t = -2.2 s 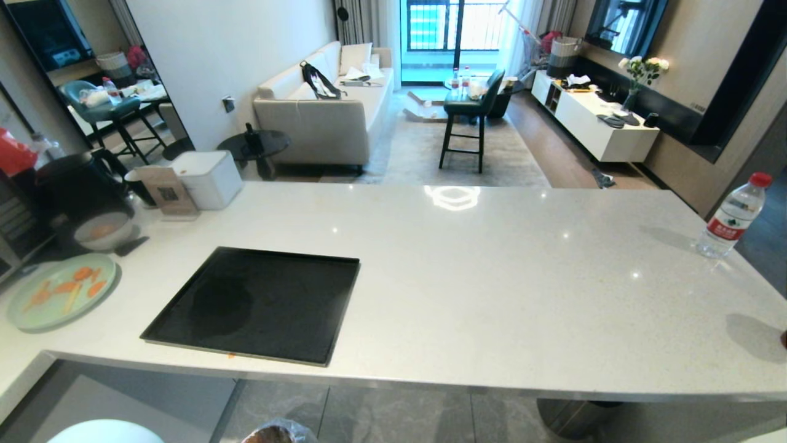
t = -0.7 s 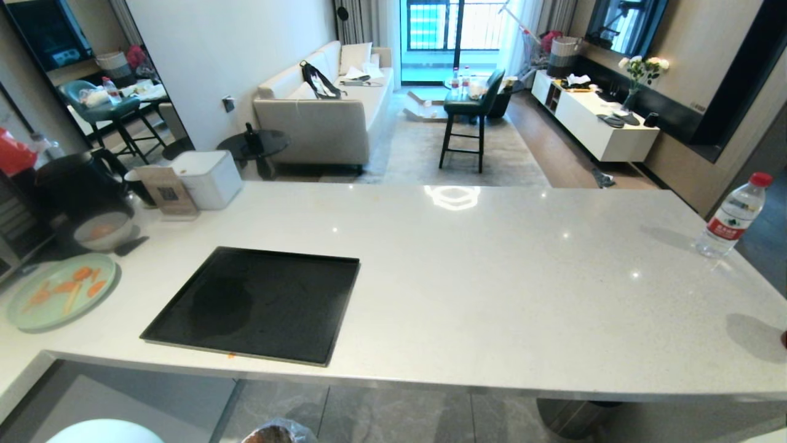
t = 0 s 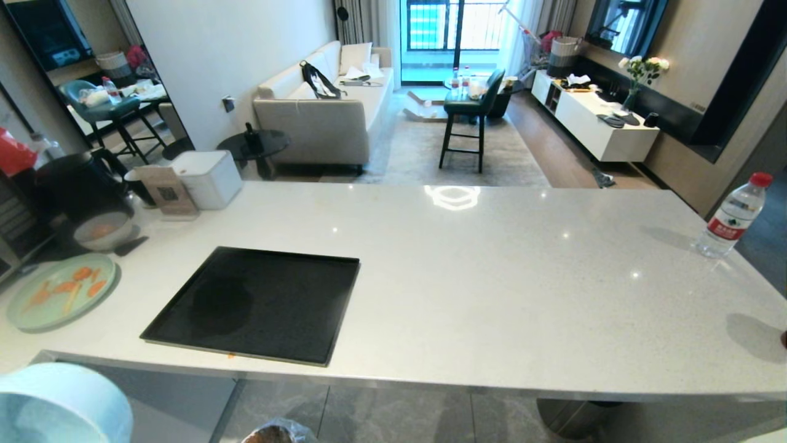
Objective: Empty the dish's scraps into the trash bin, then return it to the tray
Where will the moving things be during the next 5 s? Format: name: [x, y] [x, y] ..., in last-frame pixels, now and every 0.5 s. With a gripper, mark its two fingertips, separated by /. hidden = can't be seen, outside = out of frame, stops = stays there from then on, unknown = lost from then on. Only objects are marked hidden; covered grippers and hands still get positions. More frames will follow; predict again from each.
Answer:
light blue bowl: [59, 411] [102, 339] [183, 253] [188, 263] [200, 276] [210, 282] [212, 286] stops
robot's left gripper: outside [57, 319]/[60, 319] [143, 256]/[145, 256] [153, 266]/[155, 266] [173, 286]/[175, 285] [184, 294]/[186, 293] [188, 298]/[189, 297] [176, 302]/[200, 292] [157, 300]/[201, 282] [128, 302]/[185, 278] [94, 317]/[158, 289]

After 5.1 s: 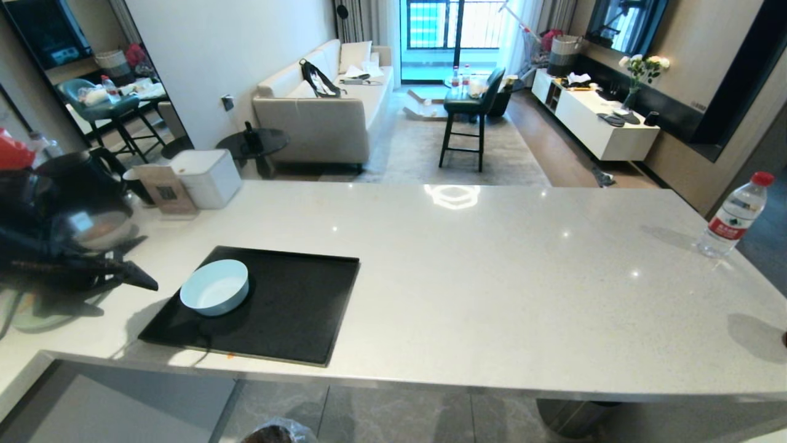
robot's left gripper: [94, 317]/[153, 291] [124, 310]/[127, 309] [119, 291]/[121, 290] [98, 295]/[99, 294] [73, 348]/[75, 348] outside outside stops

